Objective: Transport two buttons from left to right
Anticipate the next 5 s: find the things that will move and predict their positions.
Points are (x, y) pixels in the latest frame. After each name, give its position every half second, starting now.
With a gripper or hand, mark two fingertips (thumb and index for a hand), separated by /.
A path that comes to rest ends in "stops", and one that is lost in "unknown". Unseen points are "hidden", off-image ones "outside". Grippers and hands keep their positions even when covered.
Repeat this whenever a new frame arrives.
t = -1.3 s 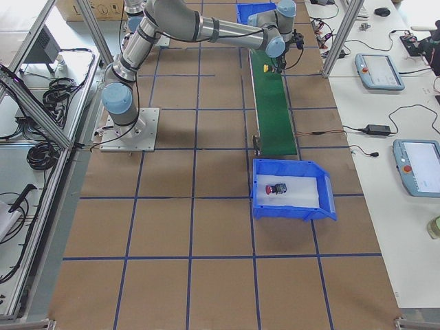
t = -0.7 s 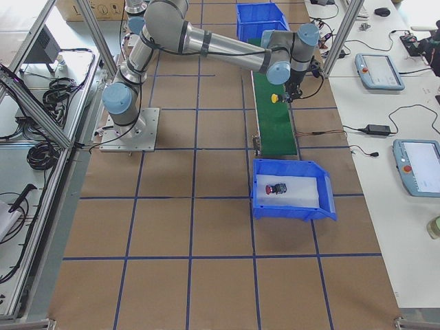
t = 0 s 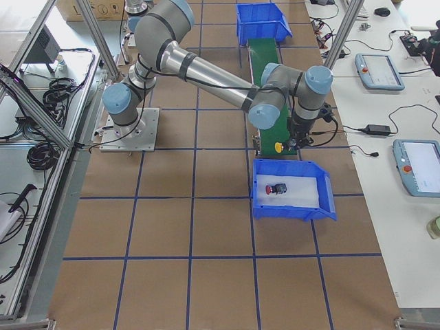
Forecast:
yellow push button with black body: (286, 146) (289, 169) (297, 175) (305, 182) (305, 186) (304, 189) (303, 191) stops
robot's right gripper: (292, 141)/(297, 148) (295, 165)/(301, 173) (307, 179)/(312, 186) (312, 177)/(317, 184) (312, 179)/(317, 186) (309, 184)/(315, 191) (308, 185)/(312, 193) (306, 184)/(312, 193) (307, 181)/(314, 191) (309, 158)/(317, 169) (310, 106)/(319, 116)

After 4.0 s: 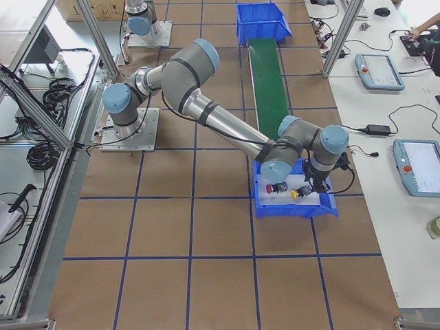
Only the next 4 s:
human hand: (409, 35)/(410, 39) (409, 32)/(408, 34) (409, 29)/(407, 30) stops
robot's right gripper: (308, 181)/(314, 190) (309, 156)/(317, 166) (309, 103)/(318, 113) (292, 66)/(301, 78) (271, 51)/(277, 63) (247, 46)/(251, 59) (238, 48)/(242, 61) stops

